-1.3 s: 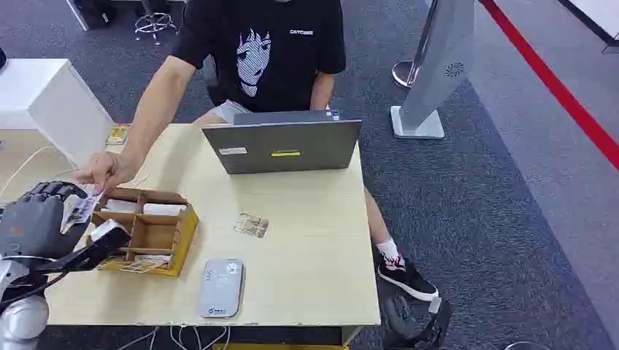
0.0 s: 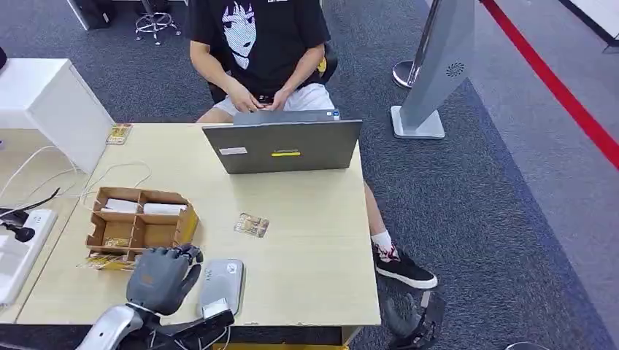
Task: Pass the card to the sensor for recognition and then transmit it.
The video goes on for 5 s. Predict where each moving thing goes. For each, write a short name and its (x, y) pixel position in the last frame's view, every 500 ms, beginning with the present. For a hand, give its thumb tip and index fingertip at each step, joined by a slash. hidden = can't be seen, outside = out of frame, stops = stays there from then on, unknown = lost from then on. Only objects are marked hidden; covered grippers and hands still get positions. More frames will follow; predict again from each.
white ID card: hidden hidden hidden hidden hidden hidden hidden (102, 166) (140, 162) (188, 157) (188, 157)
black smartphone: (265, 101) (238, 88) (250, 95) (266, 103) hidden hidden hidden hidden hidden (266, 104) (271, 106)
left robot hand: (198, 266)/(199, 254) (205, 277)/(208, 265) (210, 284)/(213, 272) (213, 286)/(217, 275) (177, 260)/(181, 248) (115, 215)/(120, 201) (78, 199)/(81, 184) (81, 202)/(84, 173) (109, 252)/(117, 209) (141, 312)/(156, 255) (135, 309)/(152, 254)
right robot hand: (409, 295)/(390, 299) (408, 294)/(388, 297) (406, 292)/(386, 294) (404, 291)/(382, 291) (401, 290)/(380, 288) (399, 288)/(379, 286) (397, 288)/(378, 285) (397, 289)/(378, 287) (405, 295)/(386, 297) (416, 303)/(396, 309) (411, 301)/(391, 308)
human hand on the left: (261, 104)/(253, 111) (231, 91)/(233, 100) (243, 95)/(242, 104) (259, 105)/(254, 112) (227, 106)/(226, 114) (173, 105)/(180, 116) (78, 160)/(88, 174) (85, 162)/(73, 171) (166, 130)/(160, 133) (259, 94)/(267, 91) (266, 102)/(265, 105)
human hand on the right: (271, 105)/(277, 111) (283, 106)/(287, 112) (281, 105)/(283, 111) (272, 105)/(277, 111) (277, 107)/(283, 112) (290, 109)/(294, 114) outside outside outside (272, 102)/(274, 110) (276, 106)/(282, 112)

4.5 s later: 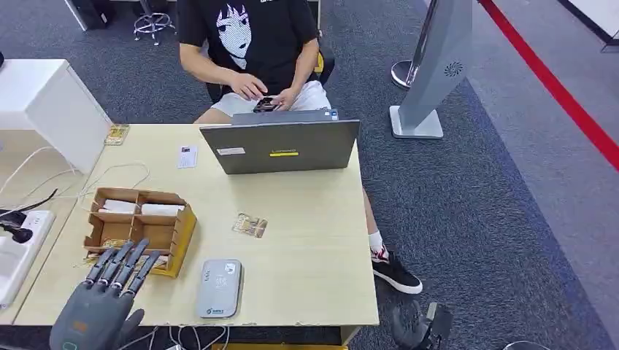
gold patterned card: (104, 260) (104, 260) (104, 260) (104, 260) hidden hidden hidden hidden hidden (77, 158) (141, 159)
black smartphone: (266, 104) (271, 106) (274, 106) hidden (281, 108) (285, 108) (284, 109) hidden hidden hidden hidden
left robot hand: (141, 312)/(156, 255) (135, 309)/(152, 254) (129, 300)/(147, 247) (127, 290)/(143, 235) (132, 286)/(147, 232) (136, 278)/(146, 241) (137, 272)/(142, 253) (115, 221)/(117, 207) (65, 168)/(64, 153) (65, 181)/(65, 155) outside
right robot hand: (416, 303)/(396, 309) (411, 301)/(391, 308) (405, 300)/(386, 304) (401, 298)/(381, 298) (399, 296)/(380, 293) (399, 295)/(379, 292) (399, 295)/(379, 292) (400, 298)/(380, 298) (397, 295)/(380, 295) (395, 295)/(378, 293) (416, 312)/(400, 312)
human hand on the left: (259, 94)/(267, 91) (266, 102)/(265, 105) (262, 108)/(256, 114) (260, 107)/(253, 114) (277, 106)/(269, 112) (280, 107)/(272, 112) (281, 106)/(272, 112) (272, 103)/(265, 111) (94, 134)/(99, 164) (76, 132)/(71, 155) (165, 108)/(161, 122)
human hand on the right: (272, 102)/(274, 110) (276, 106)/(282, 112) (283, 108)/(290, 113) (290, 106)/(296, 113) (291, 104)/(298, 112) (291, 103)/(299, 111) (291, 104)/(298, 111) (297, 108)/(302, 114) outside outside outside

